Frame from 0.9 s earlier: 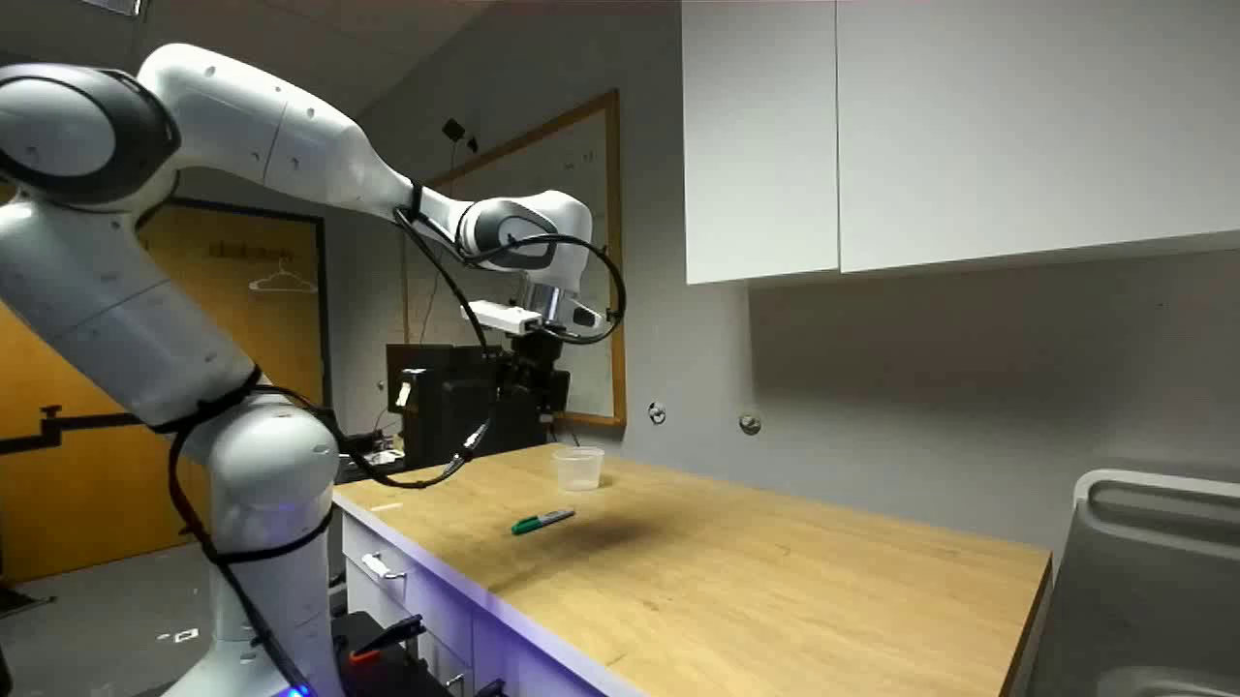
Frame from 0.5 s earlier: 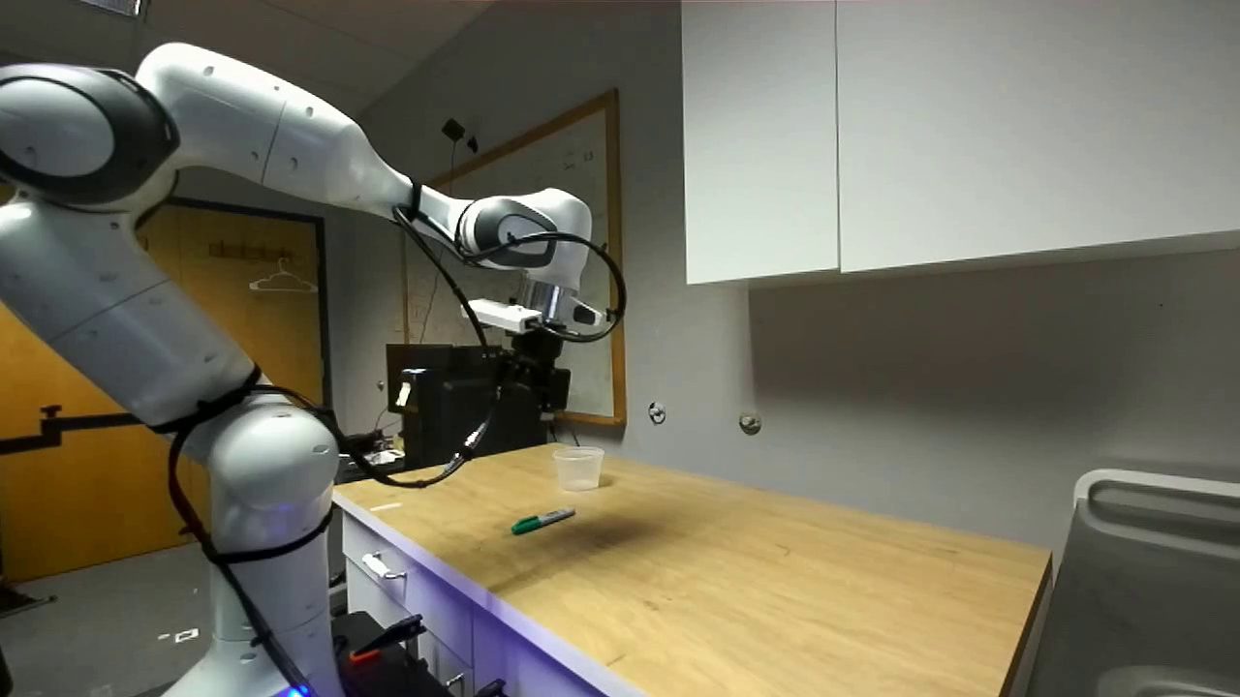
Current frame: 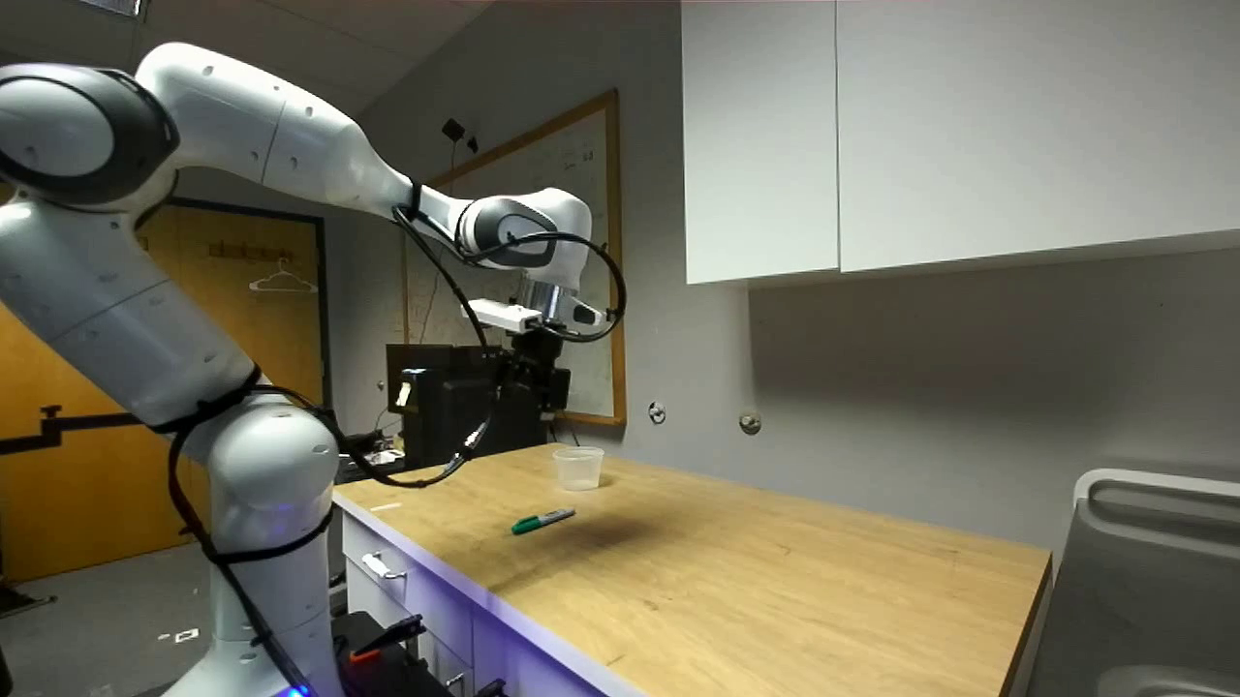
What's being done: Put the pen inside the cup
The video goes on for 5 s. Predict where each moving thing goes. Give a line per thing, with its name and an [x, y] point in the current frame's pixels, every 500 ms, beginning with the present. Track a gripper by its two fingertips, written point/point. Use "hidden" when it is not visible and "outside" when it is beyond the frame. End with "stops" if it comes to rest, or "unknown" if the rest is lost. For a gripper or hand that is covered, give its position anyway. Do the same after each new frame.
green marker pen: [542, 521] [542, 521] [542, 521] [542, 521] [542, 521] [542, 521] [542, 521] [546, 523] [552, 500] [562, 435] [572, 395]
gripper: [539, 434]/[504, 417] [539, 435]/[504, 418] [554, 439]/[520, 424] [573, 456]/[543, 444] [571, 474]/[543, 465] [569, 503]/[540, 495] [570, 525]/[546, 518] [568, 519]/[561, 518] [575, 498]/[570, 497] [587, 427]/[584, 426] [589, 388]/[587, 386]

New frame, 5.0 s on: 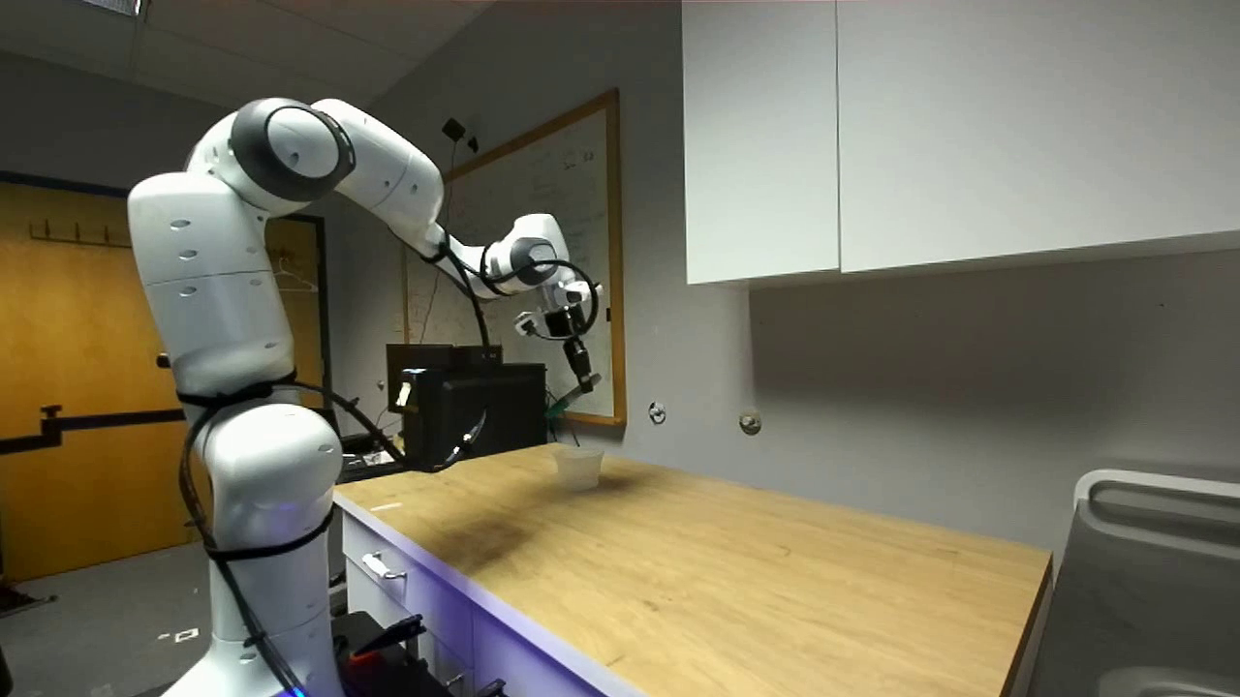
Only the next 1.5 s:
green marker pen: [572, 395] [581, 404] [589, 435] [589, 455]
gripper: [589, 388]/[587, 386] [598, 393]/[596, 392] [610, 424]/[608, 423] [620, 432]/[614, 430]

